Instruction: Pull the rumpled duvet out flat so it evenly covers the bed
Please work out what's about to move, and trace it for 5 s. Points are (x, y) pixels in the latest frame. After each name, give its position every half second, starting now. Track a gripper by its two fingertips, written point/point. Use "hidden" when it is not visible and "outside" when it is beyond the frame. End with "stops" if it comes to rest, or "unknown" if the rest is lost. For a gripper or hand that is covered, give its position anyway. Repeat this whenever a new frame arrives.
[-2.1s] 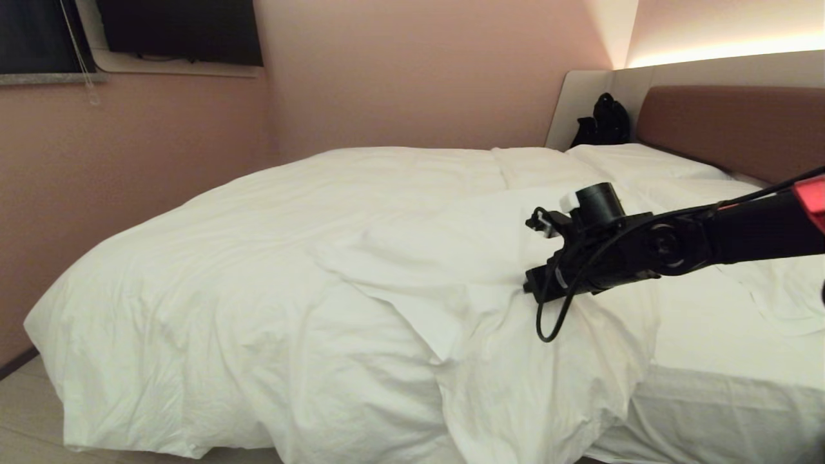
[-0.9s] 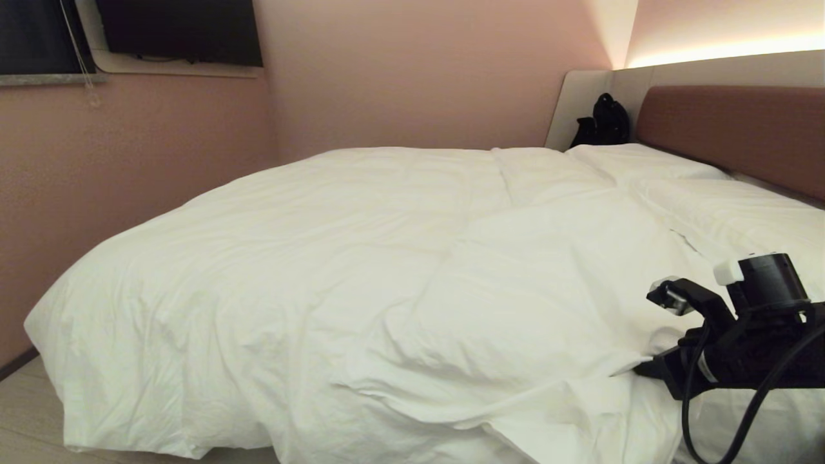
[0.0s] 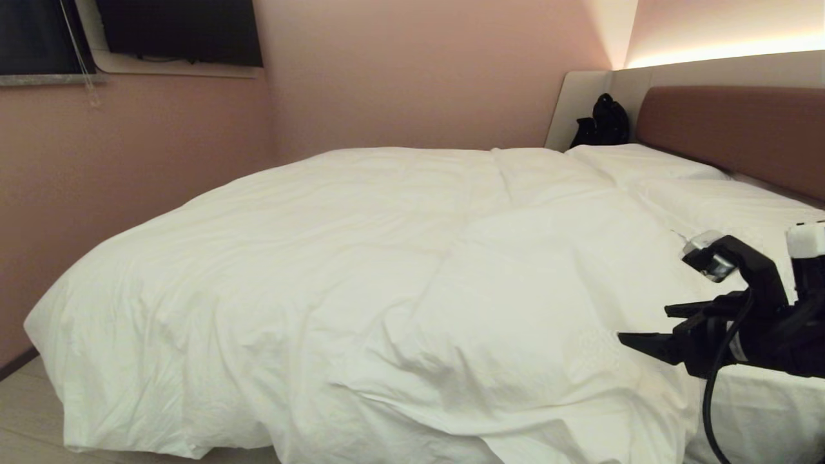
robot's right gripper: (619, 334)/(664, 308) (614, 275)/(620, 272) (549, 252)/(549, 252) (496, 278)/(496, 278) (474, 272)/(506, 273) (462, 292)/(510, 299) (455, 302)/(506, 310) (471, 308)/(519, 318) (482, 320)/(515, 326) (509, 321)/(510, 321) (549, 324)/(551, 325)

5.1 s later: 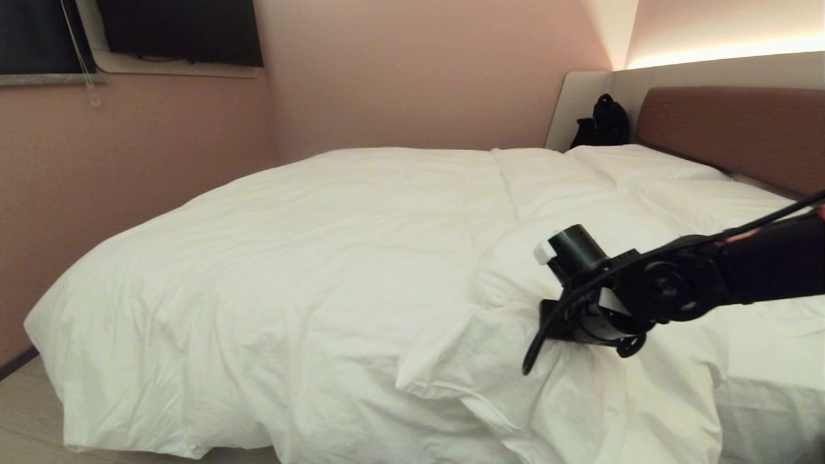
white duvet: (392, 314) (404, 316) (416, 317) stops
robot's right gripper: (566, 329)/(568, 329) (652, 368)/(654, 368) (711, 409)/(714, 409) (741, 446)/(743, 446) (731, 447)/(734, 446) (726, 436)/(729, 435) (703, 439)/(747, 433) (691, 423)/(762, 415) (762, 406)/(764, 406) (783, 427)/(784, 427) (737, 431)/(737, 431)

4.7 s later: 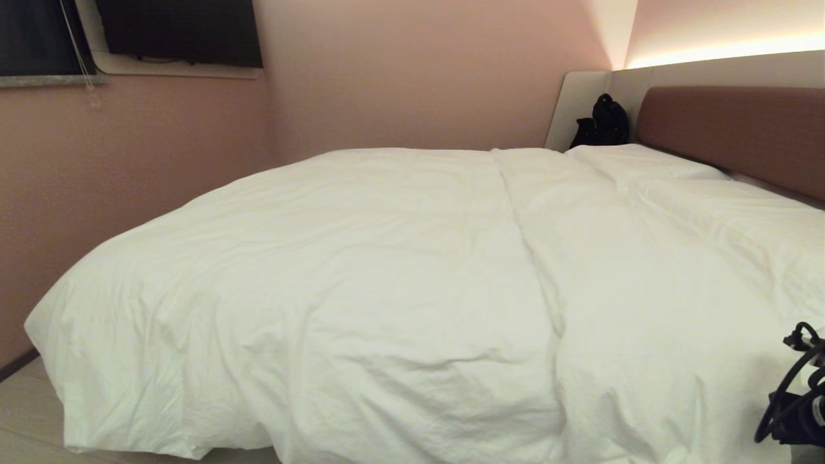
robot's right gripper: (774, 437)/(774, 437) (721, 426)/(721, 426) (734, 412)/(734, 412) (757, 426)/(757, 426) (755, 428)/(756, 428) (751, 367)/(752, 367) (758, 279)/(758, 279) (777, 336)/(777, 336) outside outside outside

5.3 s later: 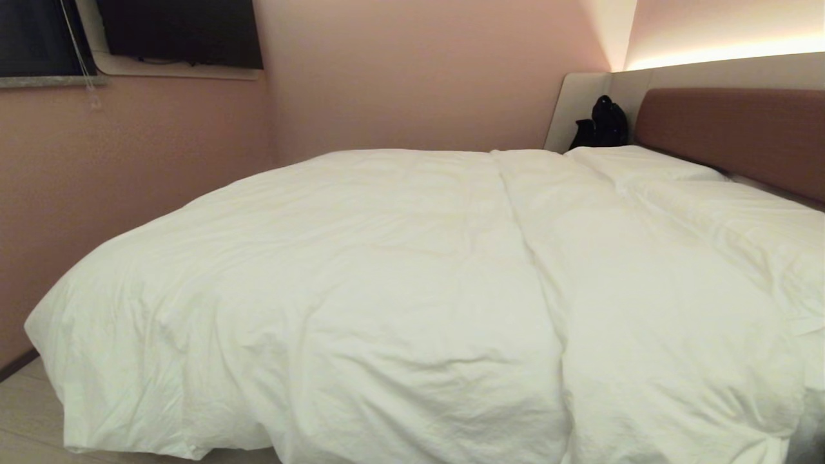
white duvet: (431, 318) (431, 318) (431, 318) (431, 318) (431, 318) (431, 318) (431, 318) (431, 318) (431, 318) (435, 318) (462, 317)

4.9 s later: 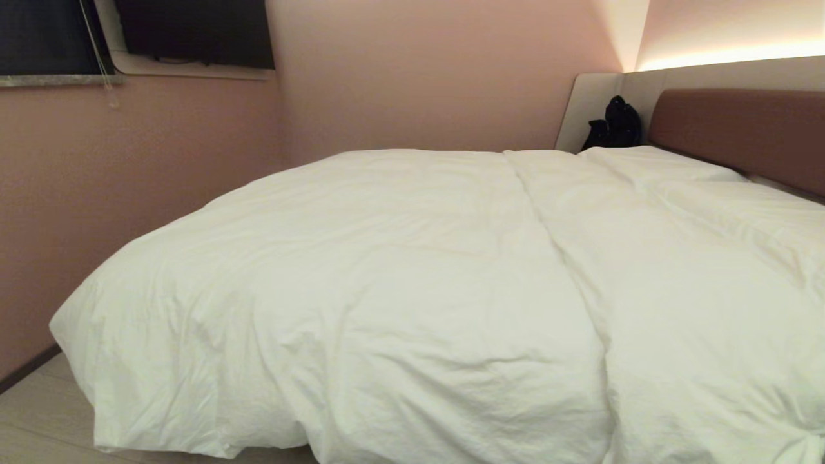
white duvet: (459, 317) (484, 315) (506, 312) (526, 311) (542, 310) (558, 308) (574, 306) (590, 305) (606, 303) (620, 303) (634, 301)

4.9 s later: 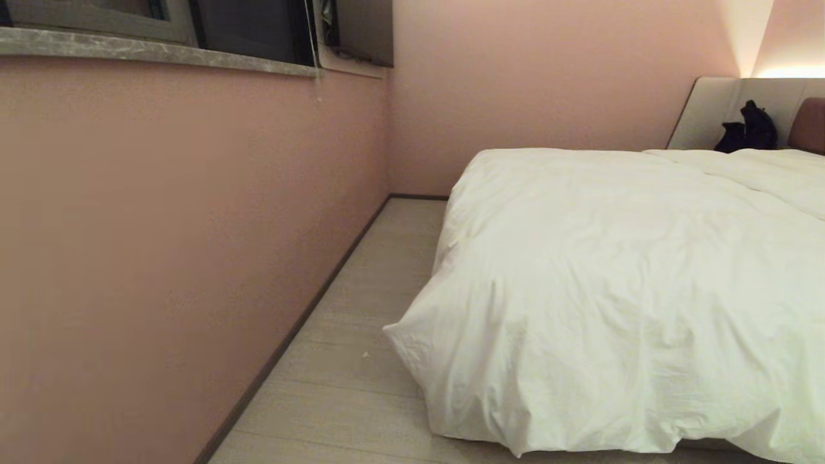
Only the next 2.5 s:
white duvet: (633, 302) (639, 299) (638, 293) (637, 287) stops

